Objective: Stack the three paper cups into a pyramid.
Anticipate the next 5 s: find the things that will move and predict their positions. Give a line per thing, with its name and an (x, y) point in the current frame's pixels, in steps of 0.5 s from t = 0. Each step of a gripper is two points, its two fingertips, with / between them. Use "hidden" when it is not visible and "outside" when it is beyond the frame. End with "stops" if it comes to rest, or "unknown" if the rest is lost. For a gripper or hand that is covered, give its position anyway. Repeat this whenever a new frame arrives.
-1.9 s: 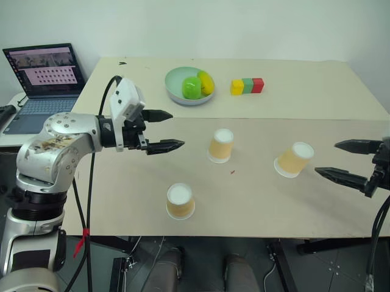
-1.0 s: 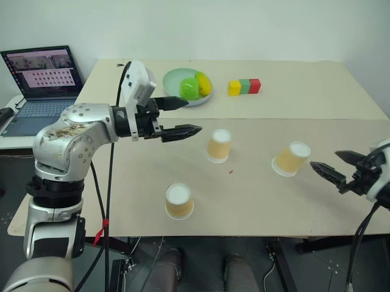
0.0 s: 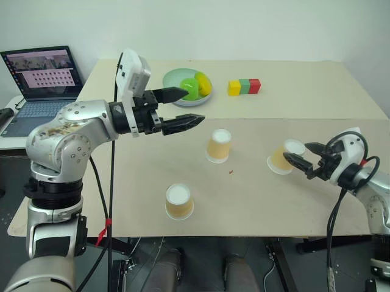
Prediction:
yellow paper cup: (286, 157) (276, 150) (267, 142) (255, 135) (247, 134) (253, 136) stops
left gripper: (189, 92)/(205, 117) (188, 102)/(203, 127) (188, 111)/(200, 138) (187, 118)/(199, 145) (186, 118)/(199, 145) (187, 119)/(199, 145) (188, 119)/(200, 146) (175, 138)/(187, 162) (187, 137)/(201, 159) (206, 131)/(218, 155) (216, 128)/(229, 151)
right gripper: (304, 144)/(283, 153) (293, 137)/(273, 146) (282, 131)/(264, 139) (268, 124)/(252, 131) (262, 124)/(245, 135) (274, 129)/(258, 141) (272, 132)/(256, 145) (254, 139)/(244, 162) (260, 134)/(248, 156) (262, 130)/(249, 153) (264, 126)/(249, 150)

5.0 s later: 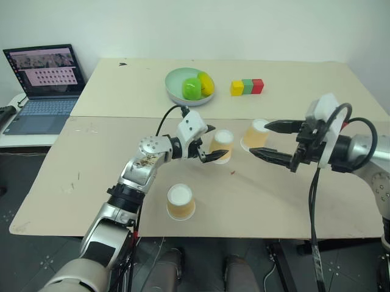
yellow paper cup: (219, 146) (219, 146) (223, 139) (228, 136) (228, 137) (227, 139) stops
yellow paper cup: (180, 202) (180, 202) (180, 202) (180, 202) (180, 202) (180, 202) (180, 202) (180, 202) (180, 202) (180, 202) (181, 189)
left gripper: (216, 128)/(229, 151) (215, 128)/(229, 148) (219, 122)/(232, 137) (224, 119)/(236, 132) (226, 119)/(239, 134) (227, 119)/(242, 137) (226, 92)/(244, 114) (186, 139)/(197, 166) (177, 169)/(184, 200) (177, 181)/(182, 212) (179, 169)/(185, 197)
right gripper: (264, 126)/(249, 150) (264, 125)/(249, 148) (264, 125)/(249, 148) (265, 123)/(249, 146) (266, 122)/(249, 146) (267, 122)/(249, 145) (266, 122)/(249, 146) (251, 125)/(238, 148) (249, 128)/(237, 150) (255, 136)/(245, 160) (258, 137)/(248, 161)

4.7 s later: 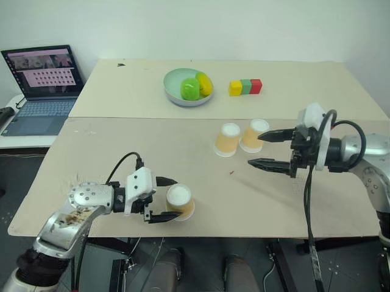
yellow paper cup: (180, 202) (181, 181) (183, 159) (194, 134) (239, 100) (255, 101) (252, 105) (249, 109) stops
left gripper: (178, 182)/(183, 213) (180, 160)/(187, 186) (181, 138)/(190, 159) (194, 111)/(204, 129) (243, 74)/(253, 92) (262, 77)/(272, 96) (259, 81)/(270, 101) (256, 85)/(268, 105) (254, 85)/(268, 109) (253, 85)/(266, 108) (245, 80)/(258, 102)
right gripper: (257, 137)/(247, 161) (259, 136)/(248, 160) (262, 135)/(249, 159) (263, 136)/(249, 159) (262, 142)/(247, 164) (262, 146)/(244, 167) (263, 146)/(245, 168) (264, 146)/(245, 168) (265, 145)/(246, 166) (265, 143)/(246, 164) (267, 141)/(249, 161)

